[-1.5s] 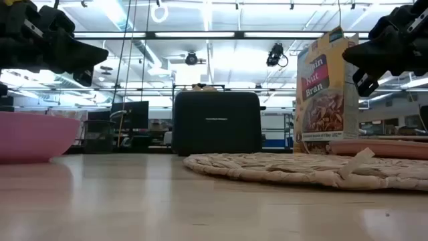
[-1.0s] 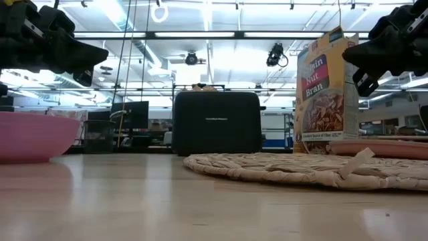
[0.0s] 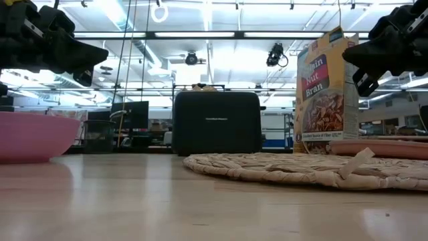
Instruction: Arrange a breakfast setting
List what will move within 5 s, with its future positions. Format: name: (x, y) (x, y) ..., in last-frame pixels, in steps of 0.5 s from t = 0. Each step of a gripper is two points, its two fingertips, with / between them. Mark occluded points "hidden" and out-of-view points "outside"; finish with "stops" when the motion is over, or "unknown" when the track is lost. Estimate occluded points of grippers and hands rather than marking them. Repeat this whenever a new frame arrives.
round woven placemat: (320, 169) (320, 169) (320, 169) (320, 169) (320, 169) (320, 169) (316, 169) (308, 170) (304, 171) (299, 171) (290, 171)
salmon pink plate: (391, 149) (391, 149) (391, 149) (391, 149) (391, 149) (391, 149) (389, 149) (384, 150) (381, 150) (379, 150) (374, 151)
robot's left gripper: (109, 57)/(108, 56) (109, 57)/(108, 56) (109, 57)/(108, 56) (111, 51)/(110, 50) (111, 21)/(110, 19) (107, 6)/(107, 6) outside outside outside outside outside
robot's right gripper: (342, 53)/(340, 57) (342, 53)/(340, 56) (342, 53)/(340, 56) (340, 12)/(338, 15) outside (272, 32)/(272, 32) (287, 130)/(287, 130) (279, 160)/(279, 160) (267, 110)/(267, 110) (271, 160)/(271, 160) (262, 100)/(262, 100)

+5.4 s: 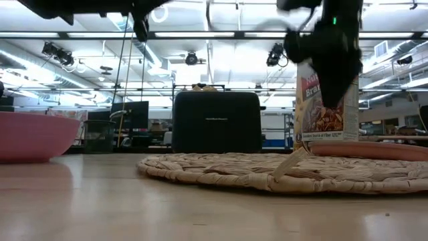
round woven placemat: (290, 171) (290, 171) (290, 171) (290, 171) (290, 171) (281, 170) (243, 166) (229, 165) (232, 165) (244, 166) (259, 167)
salmon pink plate: (374, 151) (374, 151) (374, 151) (393, 138) (399, 146) (400, 152) (385, 153) (381, 154) (394, 155) (400, 158) (403, 155)
robot's left gripper: outside (178, 45)/(177, 43) (166, 18)/(165, 16) (161, 23)/(161, 21) (158, 14)/(157, 11) outside outside (80, 11)/outside outside (62, 3)/outside (23, 34)/(14, 16)
robot's right gripper: (328, 115)/(333, 116) (332, 149)/(339, 148) (334, 160)/(340, 158) (380, 139)/(381, 139) outside/(426, 127) (360, 167)/(344, 164) (273, 154)/(271, 153) (299, 132)/(304, 131) (339, 151)/(343, 149) (291, 158)/(292, 159) (297, 126)/(296, 131)

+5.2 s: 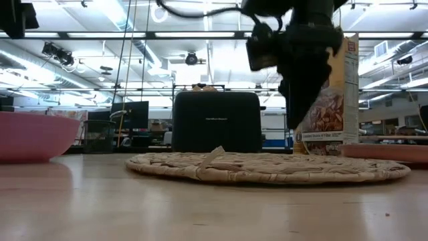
round woven placemat: (266, 167) (249, 166) stops
pink bowl: (20, 136) (20, 136) (20, 136) (36, 119) (53, 103) (171, 46) (236, 94) (235, 120) (242, 123) (249, 127) (248, 128)
robot's left gripper: (19, 41)/(10, 25) (27, 49)/(20, 36) (24, 95)/(26, 87) (33, 135)/(28, 137) (29, 121)/(29, 121) (160, 51)/(160, 51) (222, 111)/(221, 111) (222, 134)/(221, 134) (224, 134)/(220, 138) (208, 74)/(208, 74) (170, 36)/(173, 28)
robot's right gripper: (297, 130)/(294, 135) (275, 160)/(273, 160) (234, 99)/(236, 105) (230, 101)/(234, 107) (240, 74)/(240, 78) (289, 34)/(286, 39) (355, 15)/(348, 29) (354, 42)/(348, 54) (349, 86)/(338, 92) (381, 144)/(359, 140) (348, 163)/(329, 159)

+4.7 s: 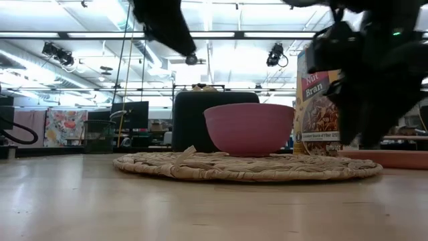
round woven placemat: (248, 166) (245, 166) (238, 166) stops
pink bowl: (249, 128) (247, 128) (242, 128) (241, 128) (238, 128) stops
robot's left gripper: (190, 55)/(192, 50) (162, 23)/(166, 14) (152, 20)/(156, 9) (150, 18)/(155, 7) (151, 26)/(155, 17) outside outside outside outside outside outside
robot's right gripper: (359, 151)/(341, 148) (340, 167)/(320, 163) (328, 120)/(310, 115) (284, 133)/(271, 127) (284, 130)/(268, 125) (286, 68)/(278, 67) outside/(312, 6) (346, 9)/(356, 22) (351, 42)/(370, 52) (330, 66)/(355, 71) (313, 72)/(332, 77)

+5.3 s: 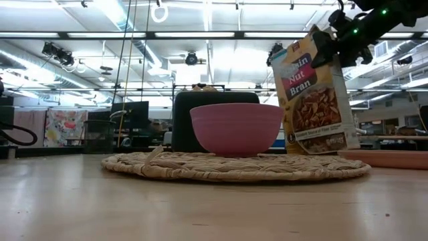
Raisin Nut Bran cereal box: (314, 97) (312, 75) (310, 22) (318, 5) (318, 7) (317, 9) (314, 9) (306, 8) (277, 7) (269, 6) (272, 9)
robot's left gripper: outside outside (222, 11)/outside outside (260, 12)/outside (261, 12)/outside outside outside outside outside outside
robot's right gripper: (311, 66)/(324, 69) (311, 40)/(320, 44) outside outside outside outside outside outside outside outside outside

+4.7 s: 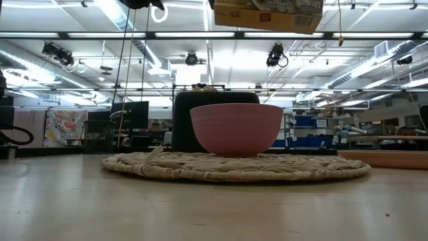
Raisin Nut Bran cereal box: (268, 7) (275, 11) (277, 10) (277, 10) (275, 9) (272, 10) (267, 7) hidden hidden hidden hidden

